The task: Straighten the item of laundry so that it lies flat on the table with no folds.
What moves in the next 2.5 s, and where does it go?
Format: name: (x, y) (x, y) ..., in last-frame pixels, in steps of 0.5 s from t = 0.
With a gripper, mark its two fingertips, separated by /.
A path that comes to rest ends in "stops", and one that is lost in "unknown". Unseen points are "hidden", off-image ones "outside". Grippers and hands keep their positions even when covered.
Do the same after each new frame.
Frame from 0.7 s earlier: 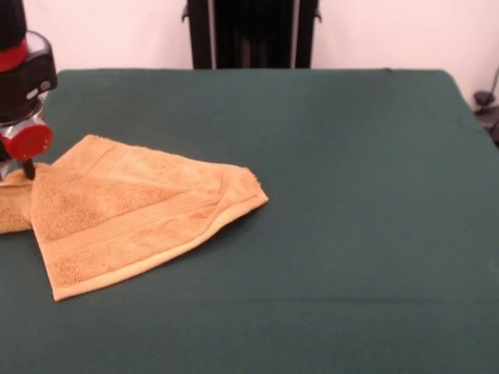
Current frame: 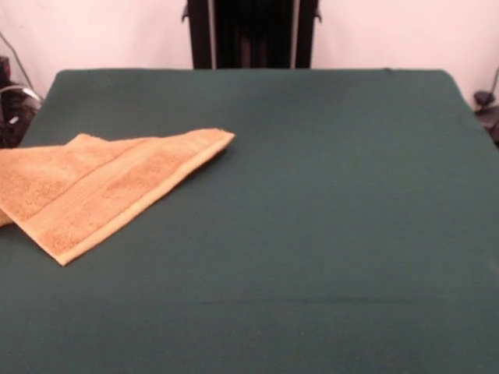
orange towel: (83, 186) (82, 187) (85, 190) (89, 192) (93, 194) (96, 195)
gripper: outside outside outside (6, 206)/(6, 206) (48, 216)/(19, 212) (68, 215)/(38, 212)

